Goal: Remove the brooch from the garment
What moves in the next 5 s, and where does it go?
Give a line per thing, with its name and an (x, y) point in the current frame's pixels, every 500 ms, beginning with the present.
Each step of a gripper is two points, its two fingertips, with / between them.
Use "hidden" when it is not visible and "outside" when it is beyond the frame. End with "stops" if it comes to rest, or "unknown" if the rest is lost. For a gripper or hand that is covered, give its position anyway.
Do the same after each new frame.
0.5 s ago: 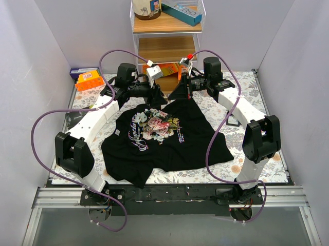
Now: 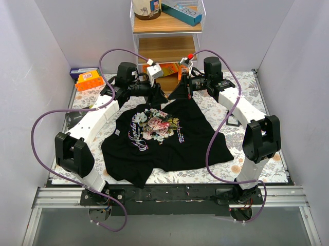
small gold brooch: (166, 96) (166, 97) (166, 97) (164, 98) (182, 102) (206, 107) (230, 112) hidden hidden hidden hidden
black floral T-shirt: (163, 140) (163, 140) (163, 140) (163, 140) (161, 138) (157, 135) (153, 132) stops
robot's left gripper: (165, 95)/(168, 101) (165, 96)/(168, 101) (165, 95)/(168, 101) (155, 94)/(162, 106) (142, 129)/(151, 136) (139, 131)/(148, 136) (133, 114)/(142, 120) (142, 113)/(152, 119) stops
robot's right gripper: (167, 98)/(167, 98) (167, 98)/(167, 98) (167, 97)/(167, 97) (166, 97)/(166, 97) (171, 98)/(171, 98) (220, 113)/(220, 113) (233, 112)/(233, 112) (233, 114)/(233, 114) (234, 113)/(234, 113) (231, 115)/(232, 113) (217, 122)/(221, 107)

